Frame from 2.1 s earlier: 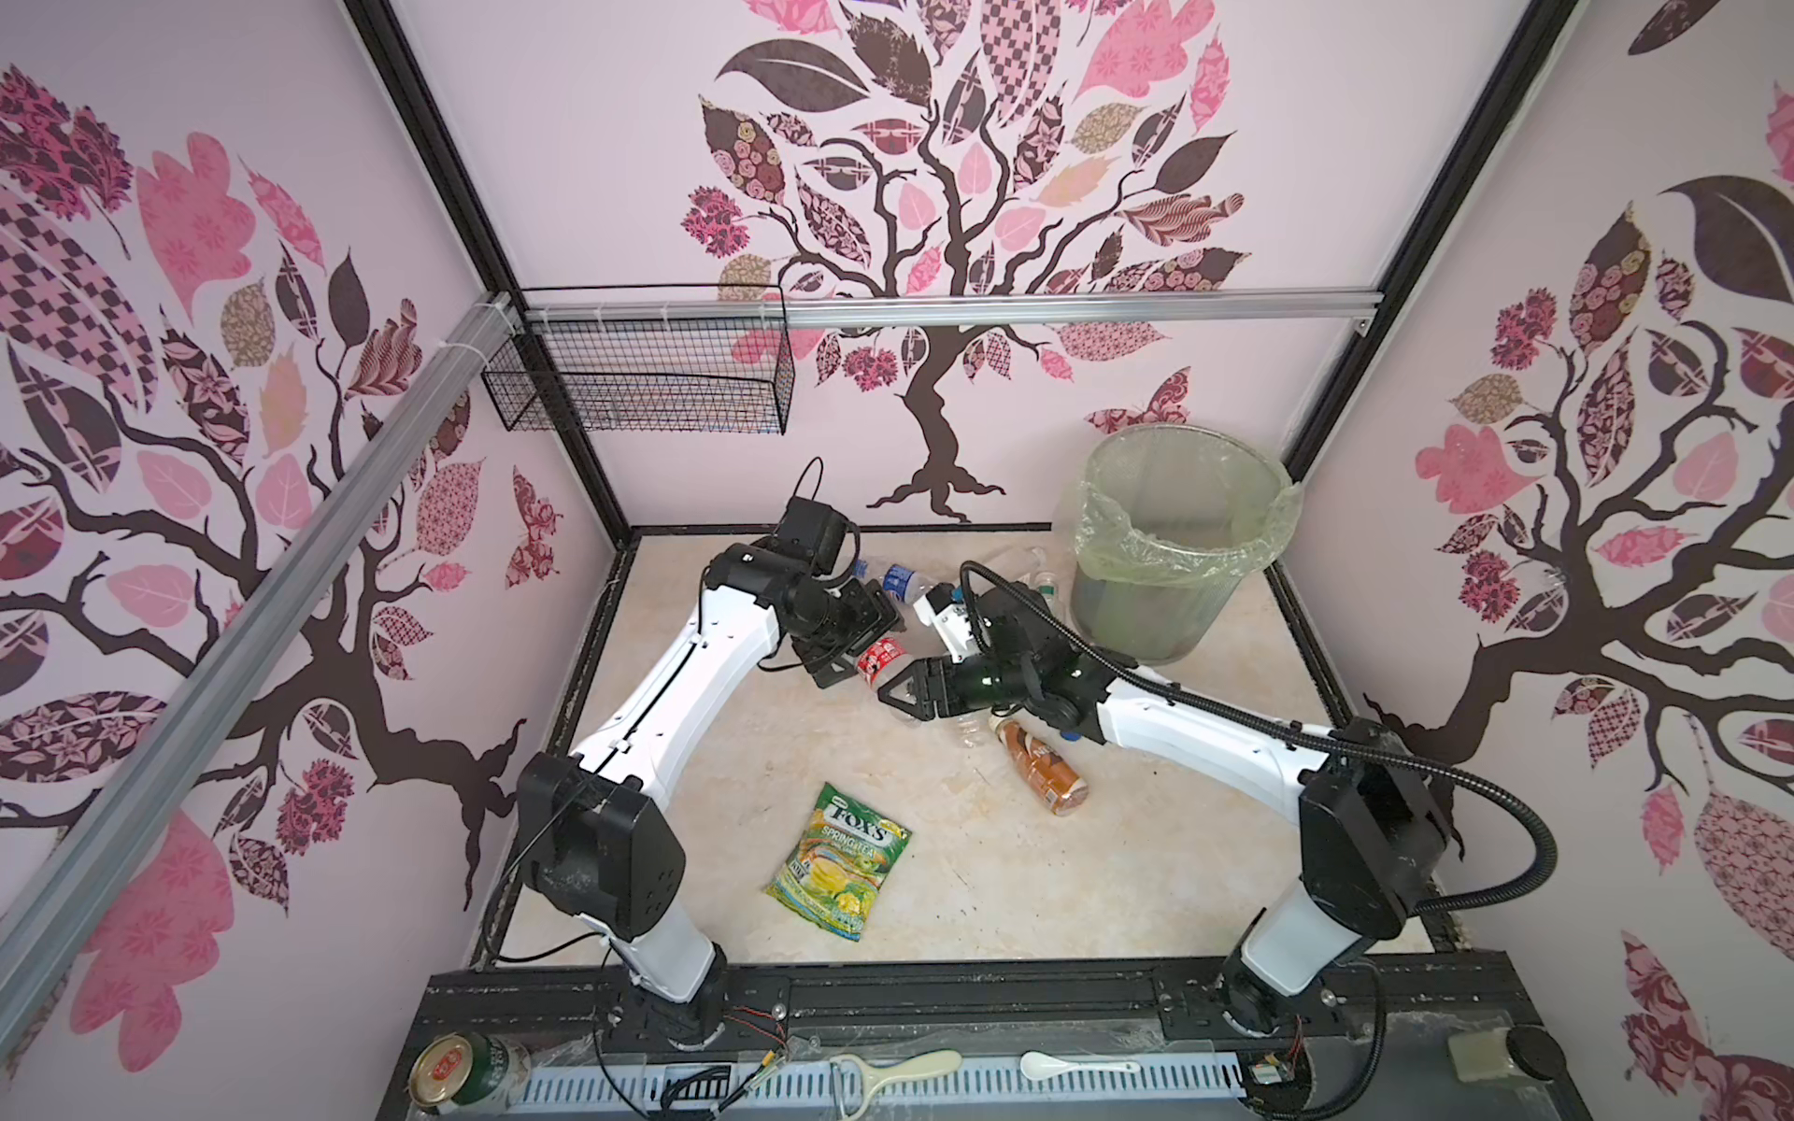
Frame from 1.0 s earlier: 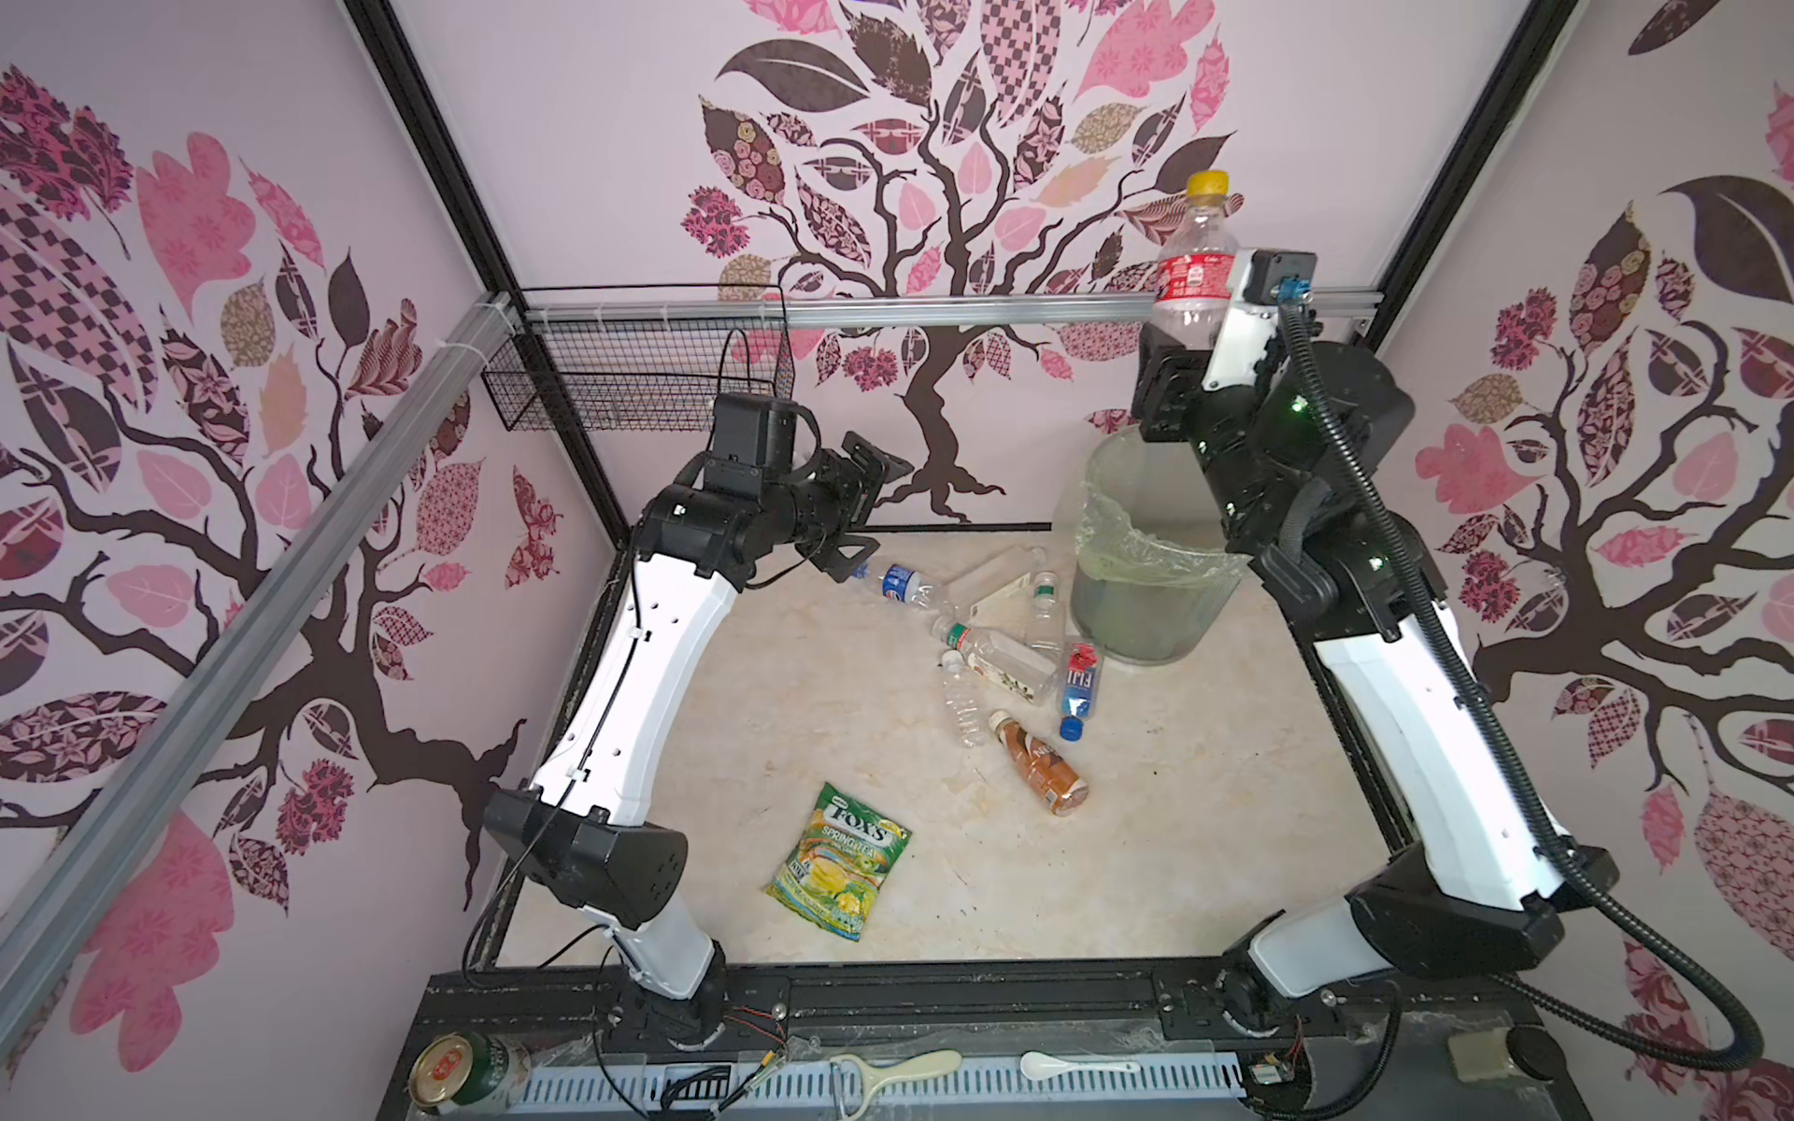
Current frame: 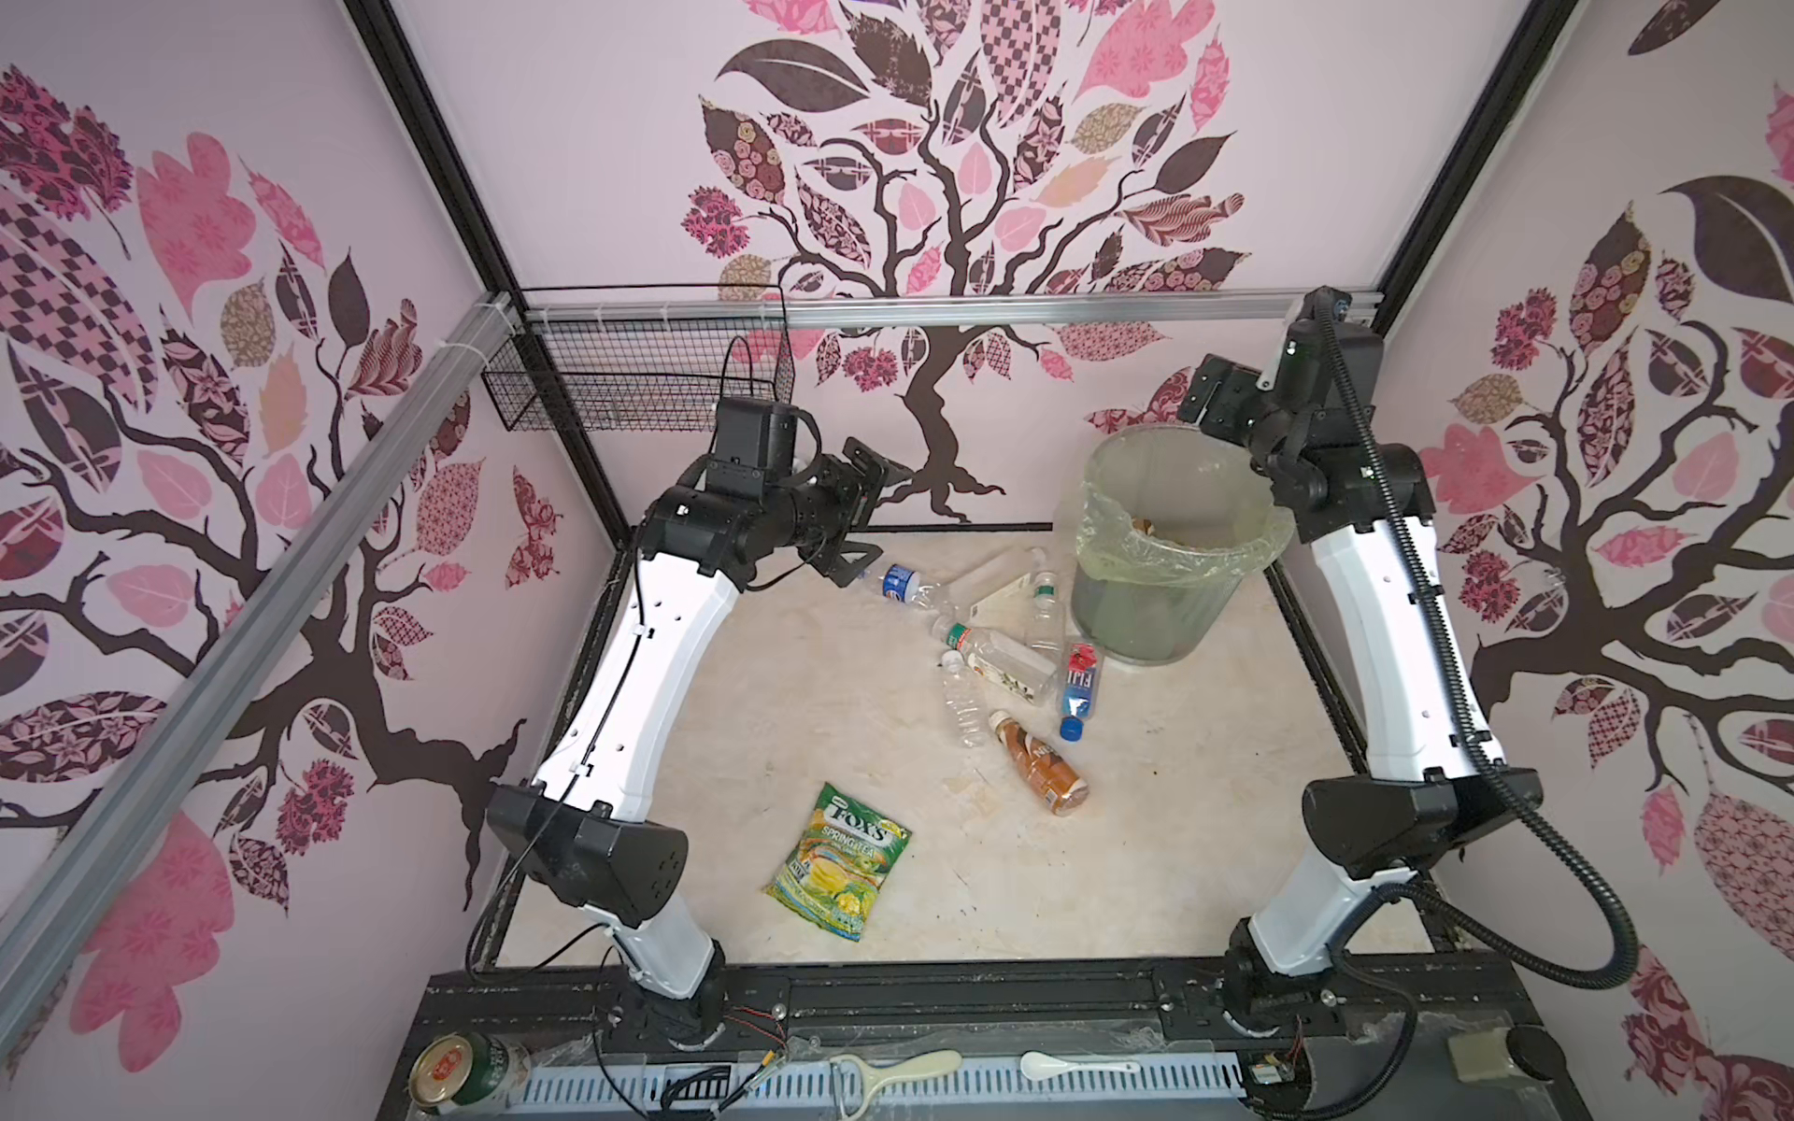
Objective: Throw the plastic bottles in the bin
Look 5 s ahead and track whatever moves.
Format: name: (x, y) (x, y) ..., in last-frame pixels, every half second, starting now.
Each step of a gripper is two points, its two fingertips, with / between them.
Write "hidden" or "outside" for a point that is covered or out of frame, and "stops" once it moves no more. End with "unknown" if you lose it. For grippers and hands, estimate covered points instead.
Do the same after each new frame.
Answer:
brown drink bottle: (1040, 762) (1040, 762) (1040, 762) (1040, 762) (1040, 761) (1040, 760) (1040, 762) (1034, 742) (1030, 656) (1114, 421) (1159, 441)
robot's left gripper: (879, 547)/(910, 474) (884, 611)/(922, 542) (887, 680)/(945, 637) (906, 722)/(969, 690) (925, 732)/(982, 695) (932, 739)/(988, 700) (934, 733)/(989, 693) (932, 735)/(988, 696) (948, 668)/(1000, 624) (973, 583)/(1020, 527) (990, 566)/(1035, 505)
robot's right gripper: (1193, 373)/(1274, 399) (1054, 526)/(1131, 529) (1083, 682)/(1157, 684) (1061, 769)/(1127, 766) (1041, 773)/(1103, 770) (1029, 766)/(1082, 762) (1022, 774)/(1064, 767) (1020, 775)/(1054, 769) (1015, 694)/(1048, 690) (1066, 450)/(1105, 453) (1208, 324)/(1255, 332)

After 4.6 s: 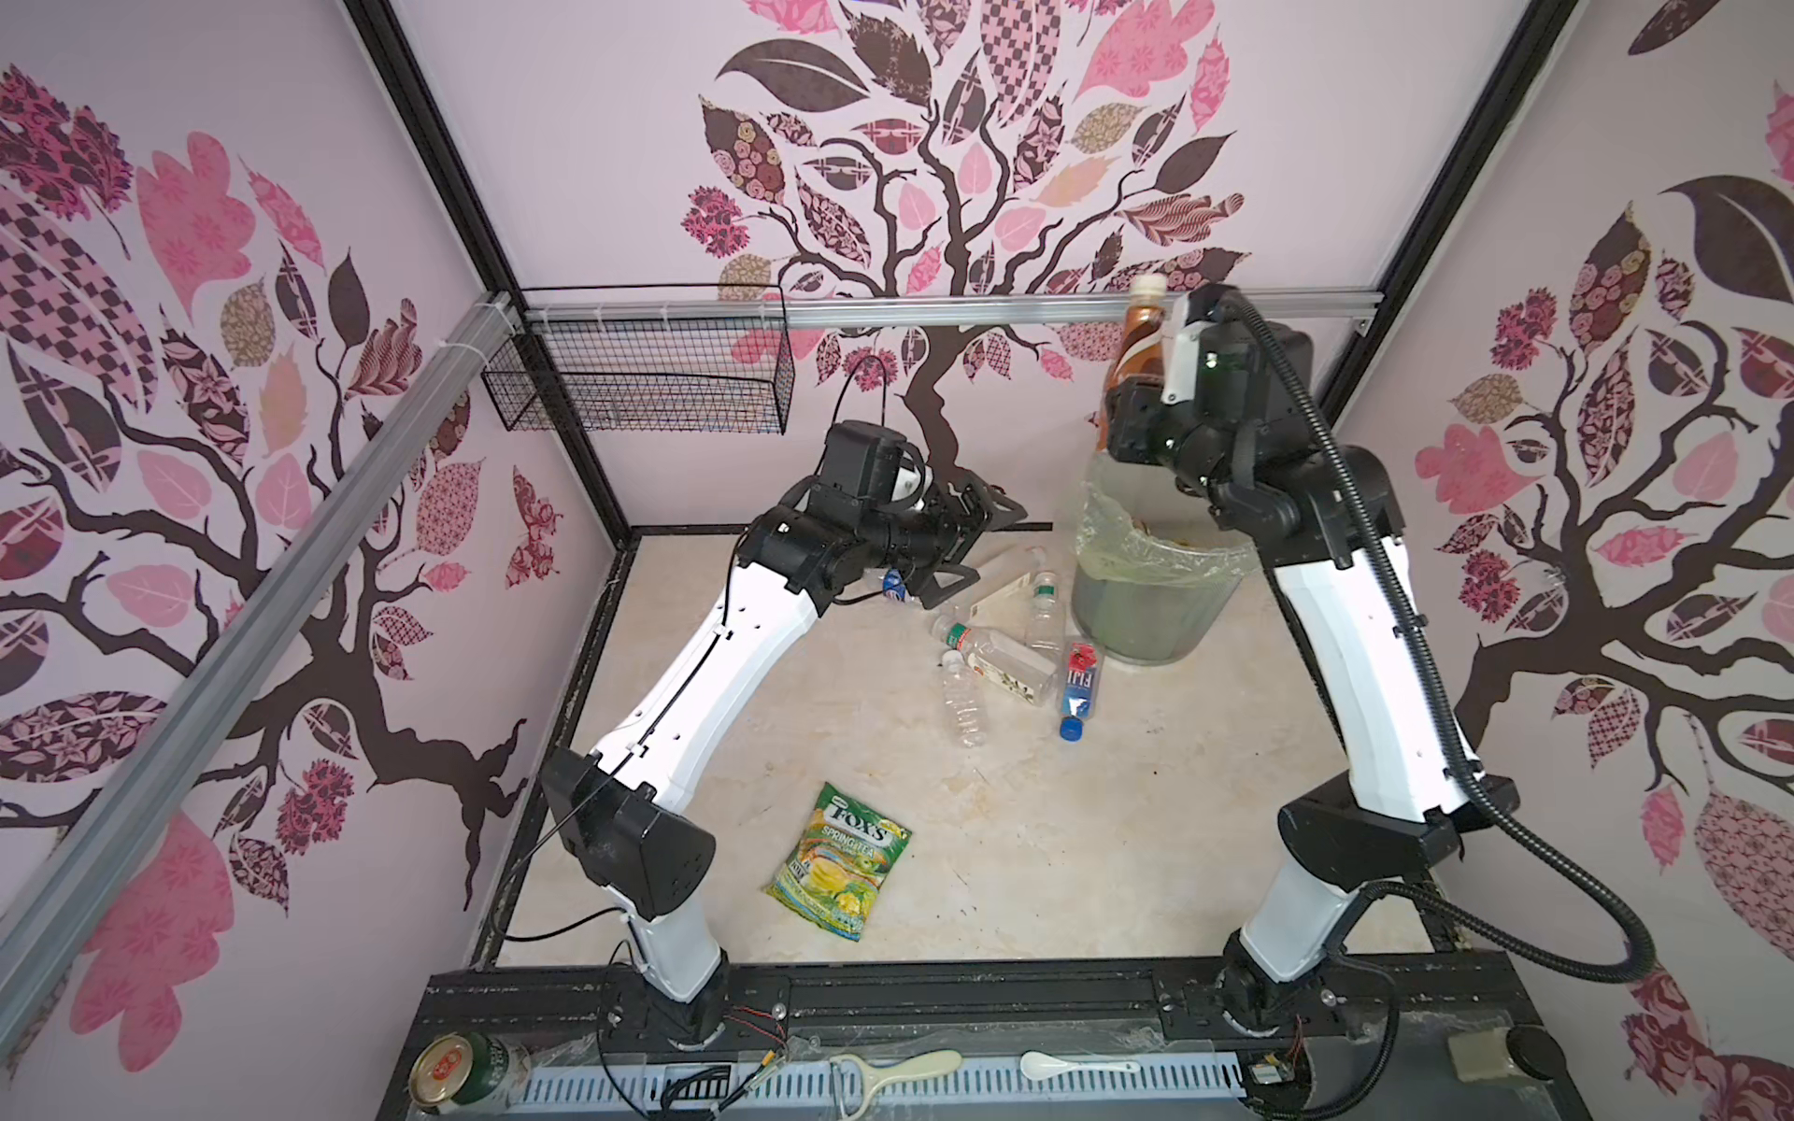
brown drink bottle: (1135, 367) (1165, 460) (1183, 516) hidden hidden hidden hidden hidden hidden hidden hidden
clear ribbed bottle with white cap: (964, 703) (964, 703) (964, 703) (964, 703) (964, 703) (964, 703) (969, 699) (989, 669) (995, 657) (995, 656) (1029, 610)
robot's left gripper: (978, 573)/(1023, 514) (991, 567)/(1035, 506) (991, 576)/(1036, 515) (951, 644)/(999, 591) (906, 713)/(966, 687) (937, 726)/(994, 710) (952, 735)/(989, 724) (987, 710)/(1019, 698) stops
robot's right gripper: (1106, 397)/(1147, 401) (1211, 351)/(1267, 364) (1171, 403)/(1251, 426) (1081, 481)/(1161, 492) (1075, 557)/(1153, 567) (1072, 573)/(1149, 581) (1070, 576)/(1146, 584) (1051, 588)/(1119, 605) (1012, 601)/(1066, 627) (989, 607)/(1024, 627) (998, 606)/(1018, 618)

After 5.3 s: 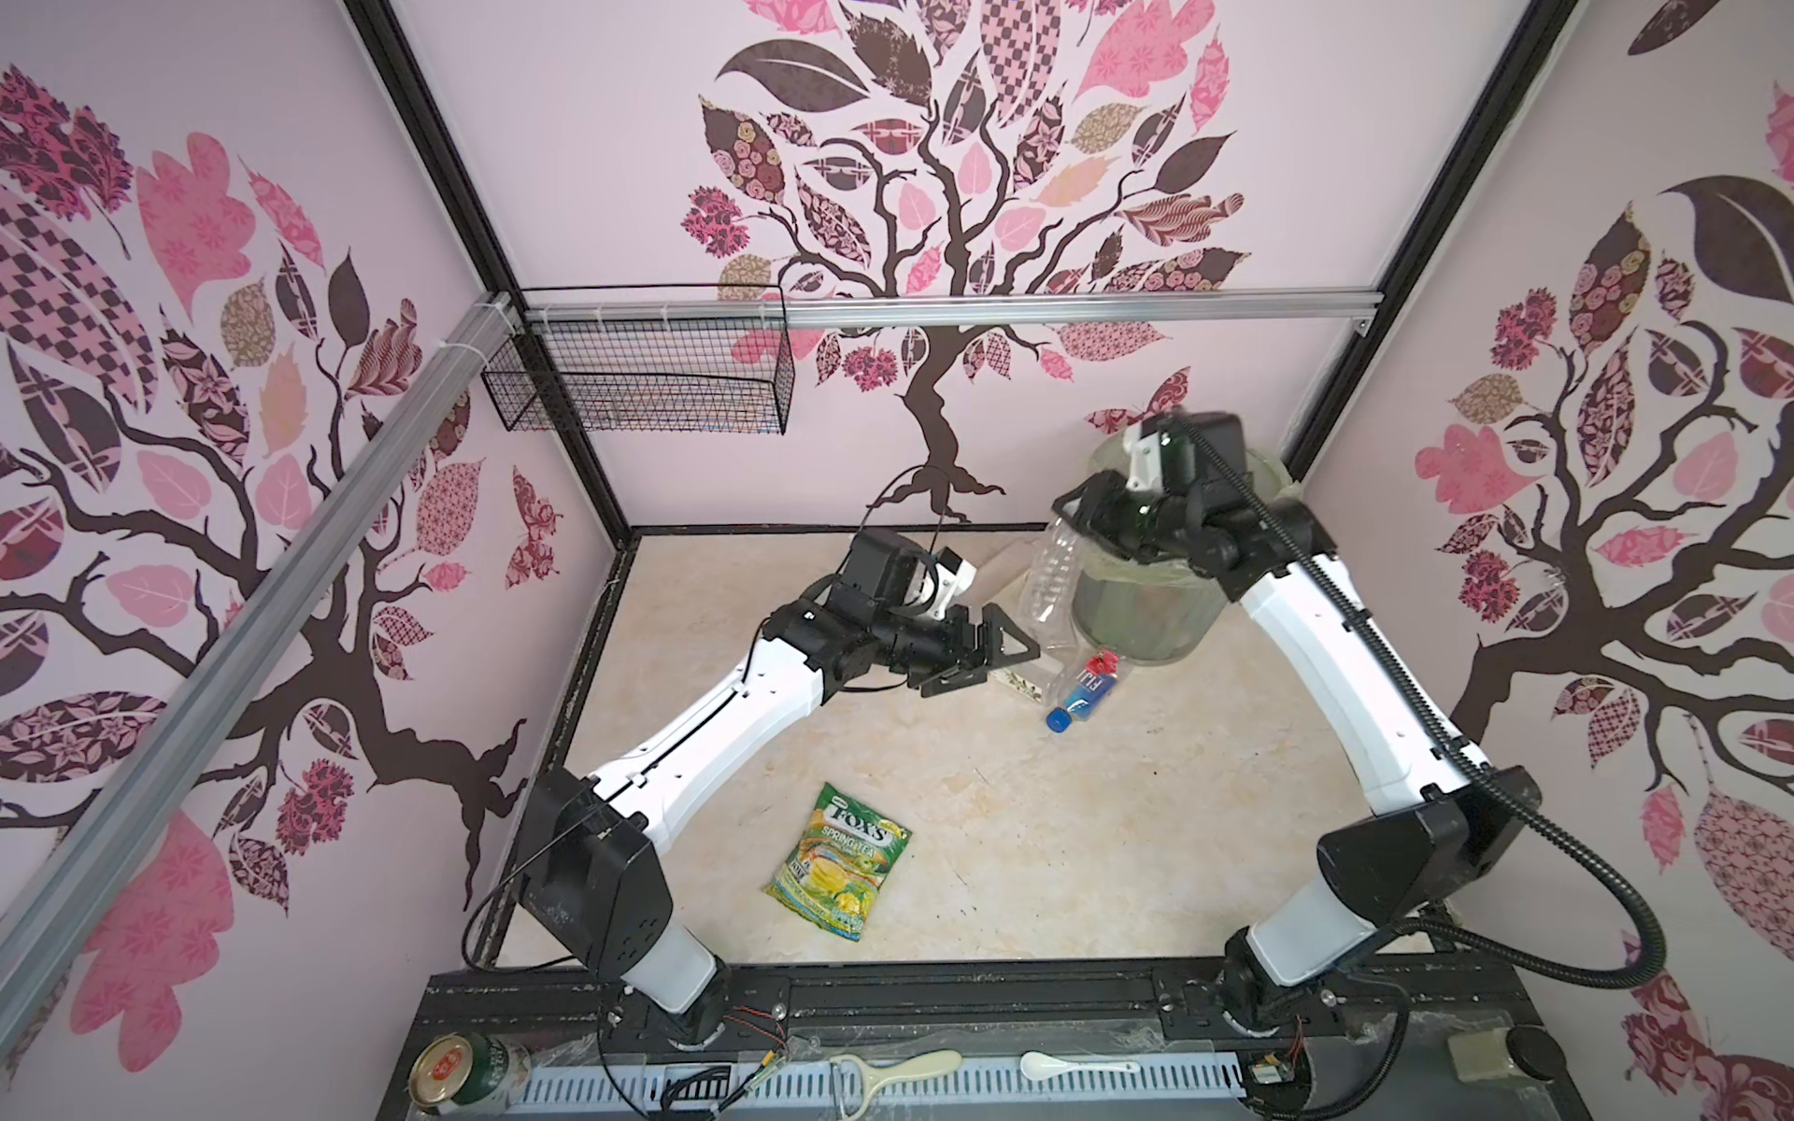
clear ribbed bottle with white cap: (1051, 580) (1232, 422) (1183, 507) hidden (1208, 532) stops
square clear bottle with green neck: (1015, 661) (1015, 661) (1015, 661) (1015, 661) (1015, 661) (1015, 661) (1005, 676) (990, 695) (985, 639) (981, 625) (983, 624)
robot's left gripper: (988, 676)/(1038, 654) (1022, 620)/(1071, 584) (1013, 641)/(1065, 605) (987, 633)/(1037, 591) (947, 680)/(991, 629) (994, 676)/(1036, 629) (988, 691)/(1023, 655) (974, 706)/(1001, 682) (976, 636)/(1002, 607) stops
robot's right gripper: (1056, 504)/(1076, 517) (1306, 314)/(1336, 334) (1200, 387)/(1268, 424) (1172, 422)/(1246, 456) (1113, 607)/(1187, 628) (1121, 634)/(1197, 650) (1127, 643)/(1204, 655) (1111, 641)/(1184, 655) (1062, 642)/(1121, 661) (1011, 634)/(1066, 648) (989, 630)/(1039, 642)

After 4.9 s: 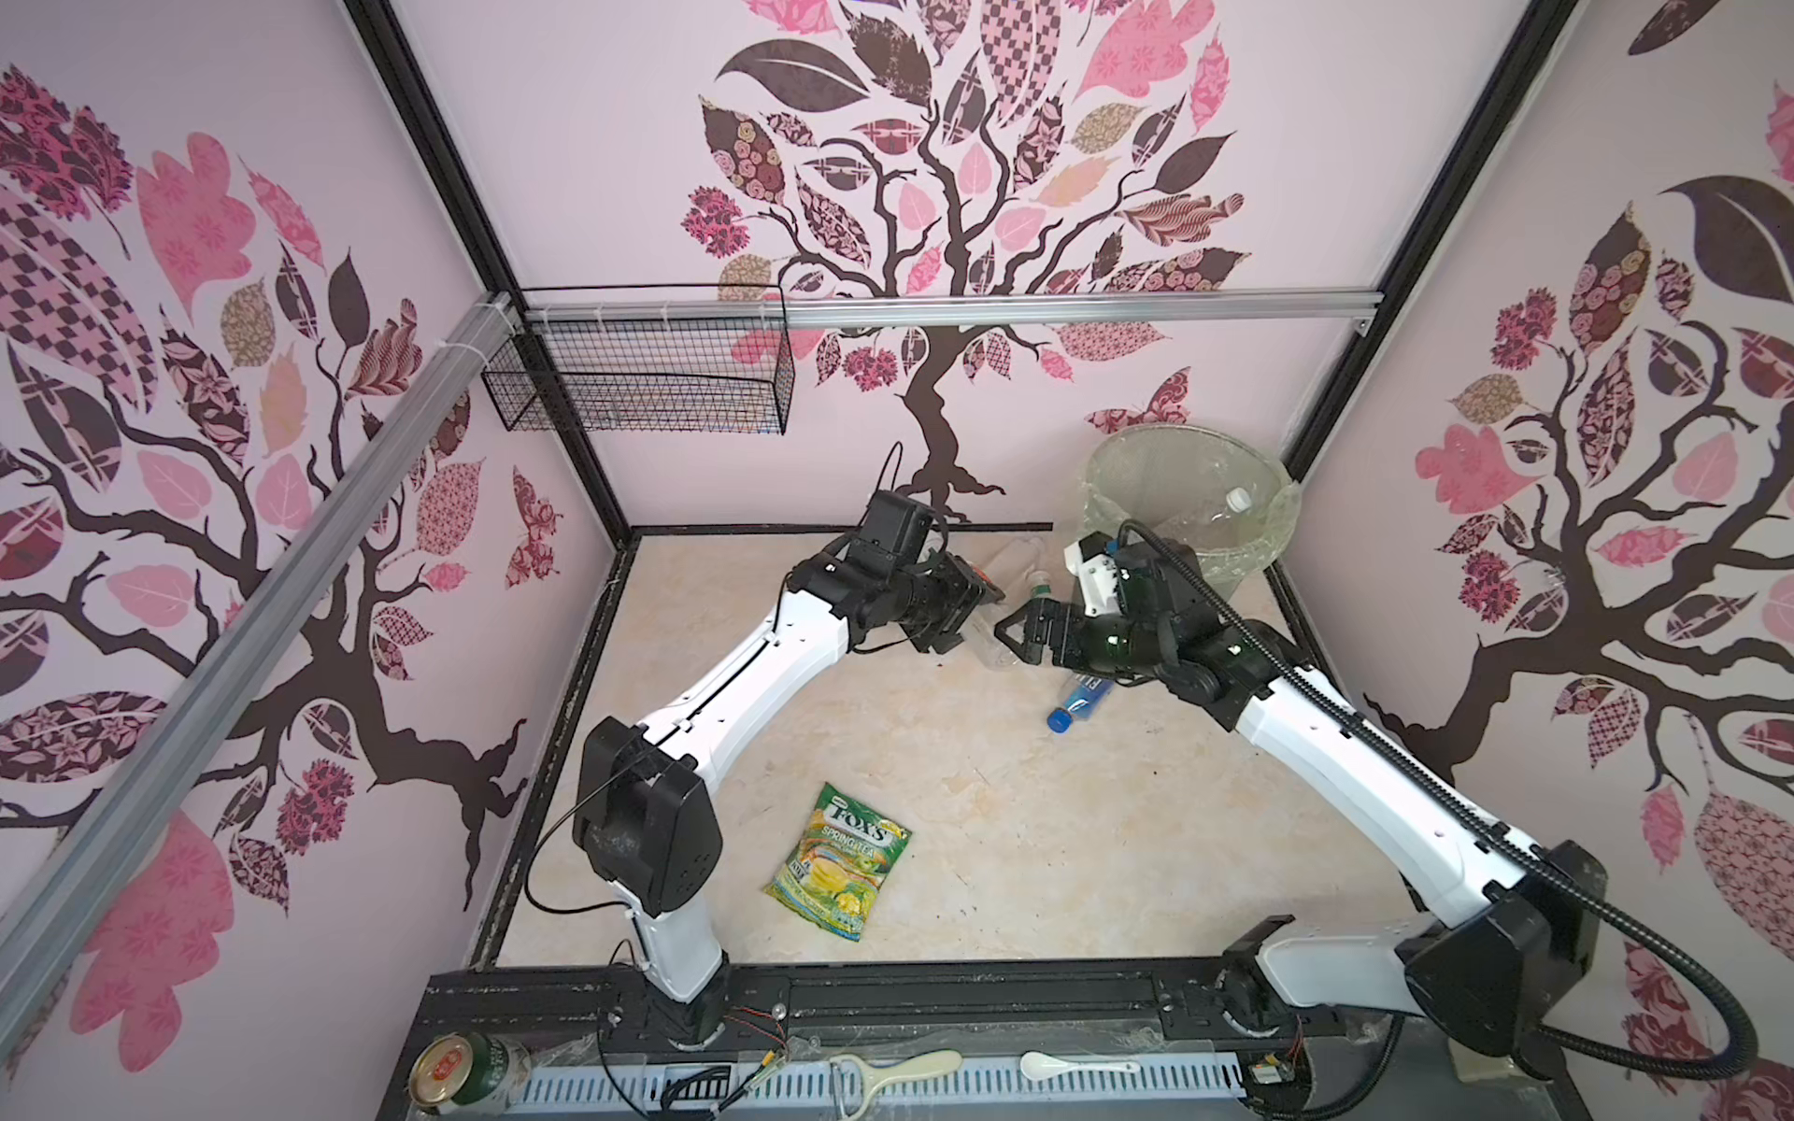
square clear bottle with green neck: (981, 625) (990, 622) (1012, 575) (1232, 356) hidden hidden (1175, 544) stops
robot's left gripper: (978, 627)/(1002, 596) (984, 631)/(1008, 598) (964, 593)/(1001, 529) (959, 554)/(991, 484) (958, 576)/(990, 507) (958, 585)/(991, 516) (1004, 676)/(1057, 632) (1032, 691)/(1095, 678) (1054, 695)/(1115, 689) (1059, 698)/(1104, 693) (1050, 709)/(1086, 703)
robot's right gripper: (995, 631)/(1048, 644) (985, 629)/(1015, 638) (1012, 587)/(1045, 598) (1225, 357)/(1280, 372) (1154, 462)/(1235, 474) (1198, 414)/(1290, 439) (1176, 594)/(1260, 618) (1159, 657)/(1237, 683) (1165, 673)/(1245, 698) stops

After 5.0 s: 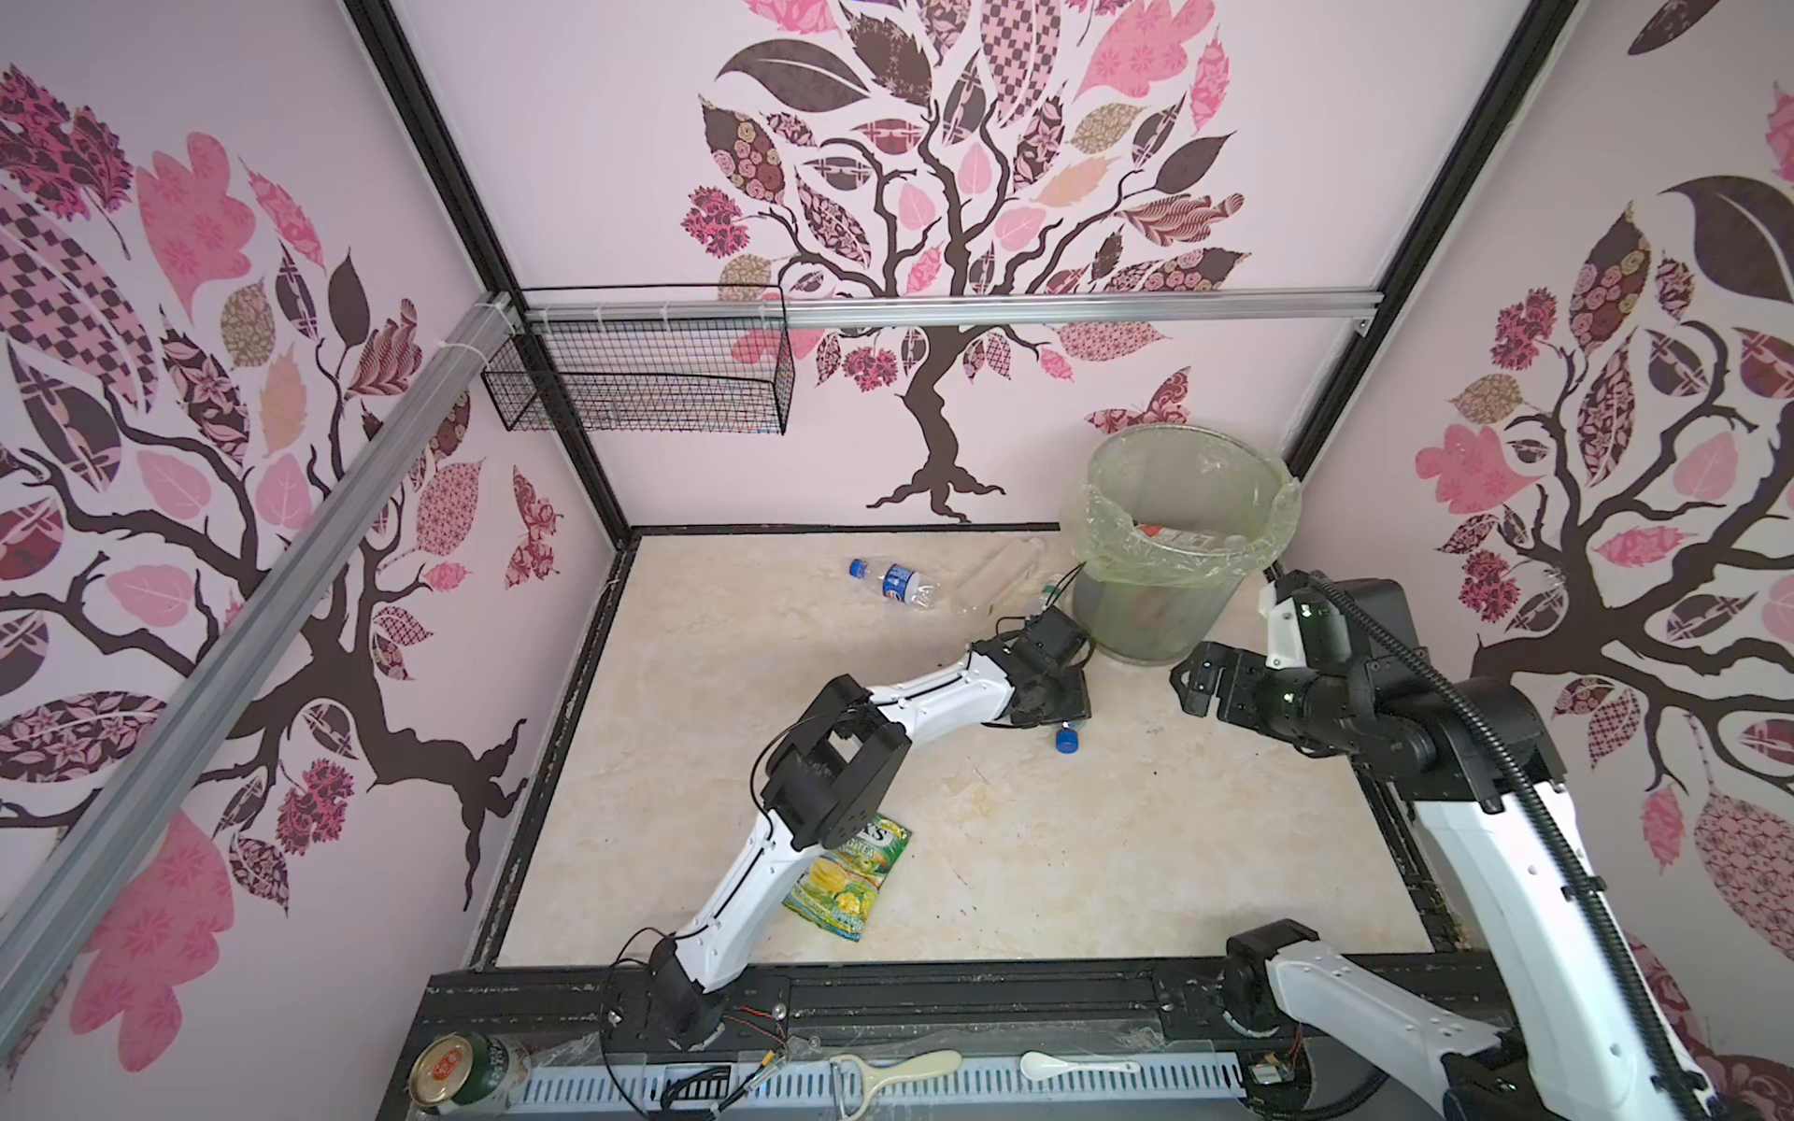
blue-capped bottle with red flower label: (1065, 703) (1060, 670) (1034, 647) (1001, 661) (985, 656) (970, 650) (1070, 468) (1130, 485) (1169, 538) hidden hidden
robot's left gripper: (1049, 710)/(1084, 703) (1047, 678)/(1081, 668) (1023, 664)/(1057, 656) (988, 676)/(1022, 669) (958, 666)/(993, 656) (950, 664)/(990, 653) (930, 583)/(987, 551) (932, 554)/(983, 511) (923, 553)/(974, 511) (916, 568)/(968, 523) (898, 572)/(953, 532)
robot's right gripper: (1173, 676)/(1254, 700) (1143, 660)/(1216, 687) (1074, 606)/(1126, 643) (987, 600)/(1027, 637) (962, 595)/(987, 627) (953, 603)/(970, 628) (1046, 428)/(1066, 448) (1239, 293)/(1287, 305) (1183, 406)/(1269, 415) (1219, 344)/(1317, 366) (1105, 533)/(1184, 547)

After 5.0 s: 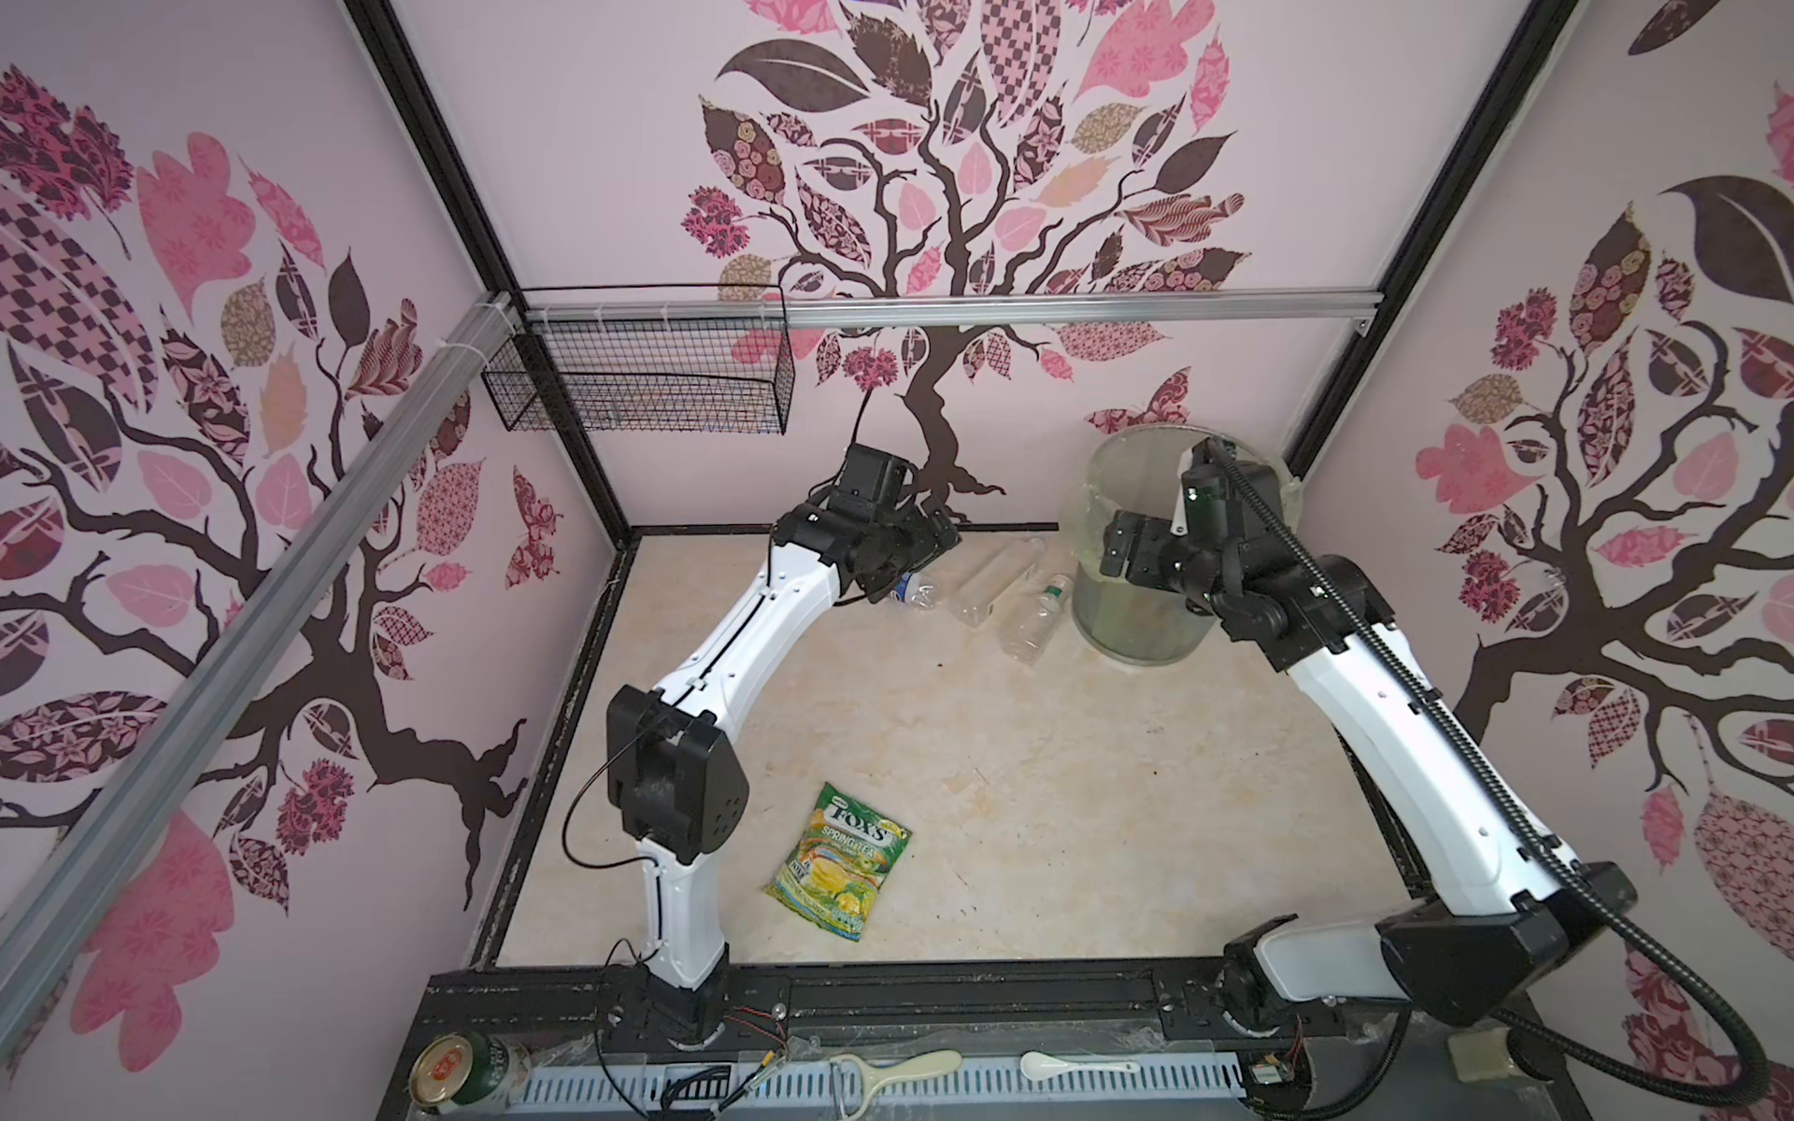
clear bottle with cream label: (992, 580) (992, 580) (992, 580) (992, 580) (996, 582) (998, 580) (990, 538) (928, 524) (858, 580) (856, 596) (875, 577)
robot's left gripper: (898, 572)/(953, 532) (940, 561)/(997, 553) (962, 567)/(1018, 568) (959, 571)/(1014, 571) (961, 585)/(1009, 583) (968, 604)/(1006, 601) (972, 568)/(1007, 562) (913, 584)/(952, 575) (852, 646)/(892, 635) (846, 661)/(886, 650) (829, 672)/(900, 658)
robot's right gripper: (1105, 533)/(1184, 547) (1095, 596)/(1170, 607) (1099, 620)/(1175, 628) (1101, 620)/(1177, 630) (1103, 620)/(1178, 630) (1108, 633)/(1184, 645) (1108, 603)/(1181, 618) (1047, 510)/(1104, 539) (924, 539)/(962, 570) (836, 560)/(872, 584) (835, 559)/(860, 575)

